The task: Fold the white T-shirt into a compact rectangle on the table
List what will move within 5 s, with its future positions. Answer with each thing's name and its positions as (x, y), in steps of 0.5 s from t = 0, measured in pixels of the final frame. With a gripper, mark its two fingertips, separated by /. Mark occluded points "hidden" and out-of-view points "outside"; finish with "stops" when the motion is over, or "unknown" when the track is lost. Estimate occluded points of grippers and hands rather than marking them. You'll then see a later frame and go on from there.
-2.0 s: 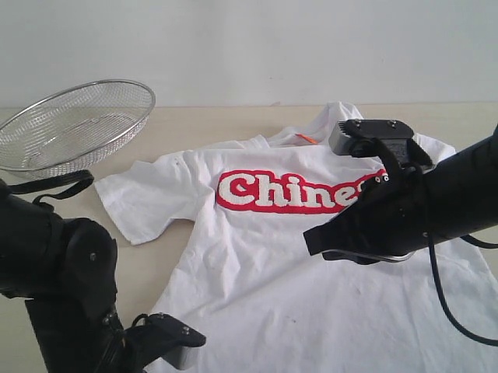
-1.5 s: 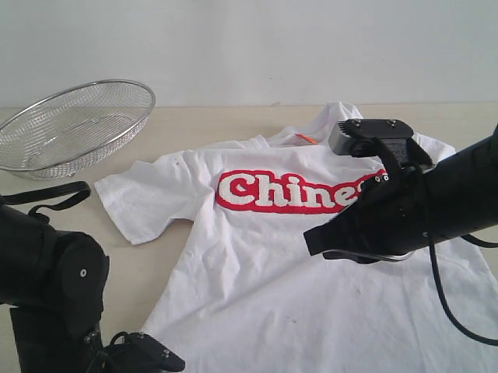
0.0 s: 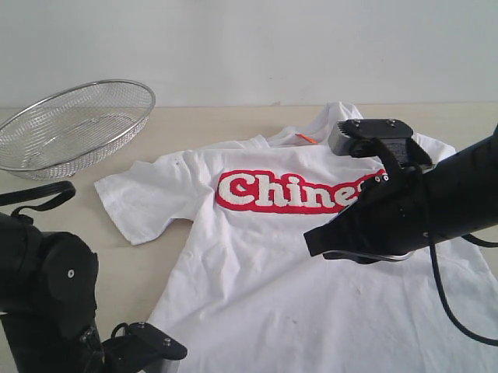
robot's left gripper: outside outside outside (186, 211)/(188, 212) (212, 106)/(214, 107) (227, 138)/(228, 138) (226, 153)/(228, 153) (226, 156)/(228, 157) (221, 155)/(223, 156) stops
robot's right gripper: (321, 249)/(321, 249) (321, 249)/(321, 249) (328, 212)/(328, 212) (329, 141)/(329, 141) (327, 110)/(328, 110) (282, 135)/(282, 135) (276, 137)/(276, 137) (274, 140)/(274, 140) (275, 134)/(275, 134) (254, 189)/(254, 189) (254, 208)/(254, 208)

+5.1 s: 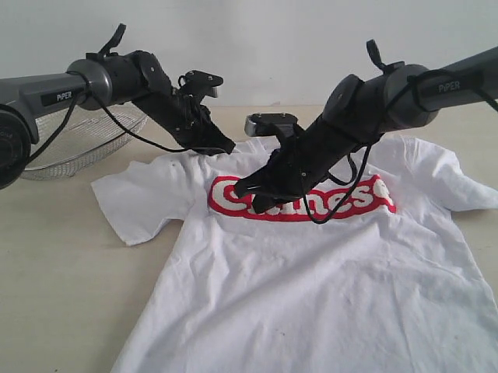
robot's left gripper: (217, 154)/(219, 154) (209, 149)/(211, 149) (203, 138)/(205, 138) (233, 138)/(235, 138) (236, 132)/(238, 132) (240, 133)/(242, 133) (240, 133)/(242, 134) (227, 135)/(229, 135) (213, 146)/(214, 146) (202, 162)/(204, 163) (197, 177)/(199, 177)
robot's right gripper: (254, 212)/(254, 212) (265, 230)/(265, 230) (268, 188)/(268, 188) (344, 130)/(344, 130) (348, 162)/(348, 162) (359, 154)/(359, 154) (371, 112)/(371, 112) (439, 126)/(439, 126) (381, 154)/(381, 154) (313, 168)/(313, 168) (312, 167)/(312, 167)

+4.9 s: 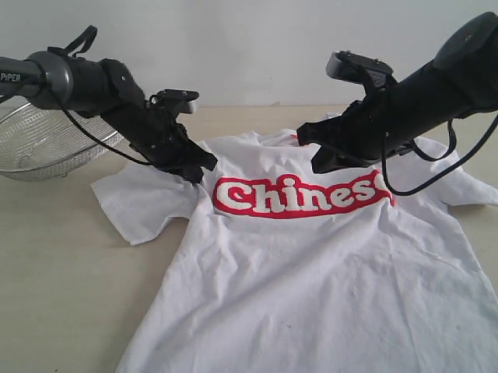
white T-shirt: (311, 252) (308, 250) (307, 249) (307, 249) (305, 249) (303, 249) (301, 249) (301, 249) (300, 249) (292, 248) (286, 248)
robot's left gripper: (197, 178)/(199, 178) (189, 167)/(191, 168) (184, 167)/(186, 167) (164, 186)/(166, 187) (149, 194)/(151, 195) (114, 181)/(116, 182) (140, 184)/(142, 185) (149, 198)/(151, 199) (143, 201)/(145, 202) (122, 196)/(124, 197) (142, 181)/(144, 182)
robot's right gripper: (313, 166)/(313, 166) (312, 167)/(312, 167) (313, 164)/(313, 164) (312, 166)/(312, 166) (312, 166)/(312, 166) (312, 166)/(312, 166) (312, 166)/(312, 166) (312, 166)/(312, 166) (312, 166)/(312, 166) (312, 166)/(312, 166) (314, 206)/(314, 206)

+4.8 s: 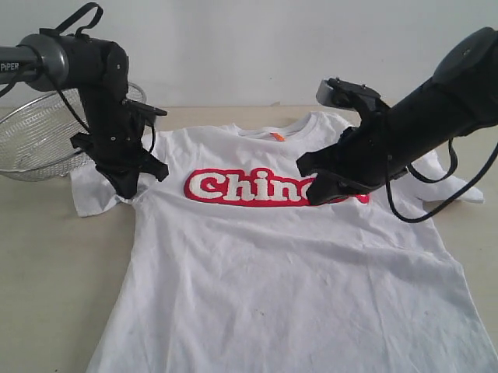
robot's left gripper: (127, 195)/(129, 195) (177, 152)/(179, 152) (163, 251)/(166, 252) (157, 305)/(160, 306) (165, 292)/(168, 294) (172, 281)/(174, 282) (171, 278)/(173, 280) (172, 278)/(174, 280) (172, 278)/(174, 280) (171, 276)/(173, 277) (175, 283)/(177, 285)
robot's right gripper: (308, 197)/(308, 197) (309, 179)/(309, 179) (348, 261)/(348, 261) (398, 161)/(404, 164) (440, 158)/(461, 189) (440, 184)/(458, 215) (442, 174)/(456, 205) (455, 182)/(455, 183) (455, 142)/(455, 142) (417, 117)/(418, 117) (367, 137)/(367, 138)

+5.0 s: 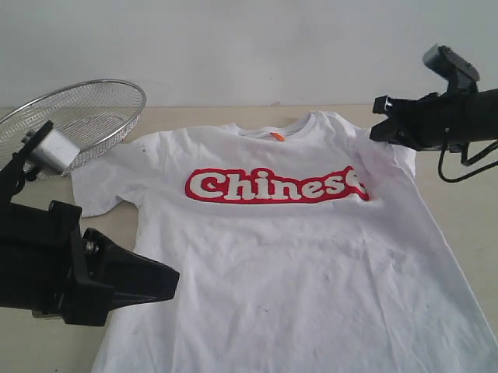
robot's right gripper: (372, 135)/(372, 135) (308, 174)/(308, 174) (293, 192)/(322, 191) (341, 134)/(371, 141) (296, 178)/(325, 184) (356, 147)/(385, 158) (360, 155)/(364, 157) (315, 114)/(315, 114) (291, 113)/(318, 125) (357, 131)/(362, 133) (356, 134)/(356, 134)

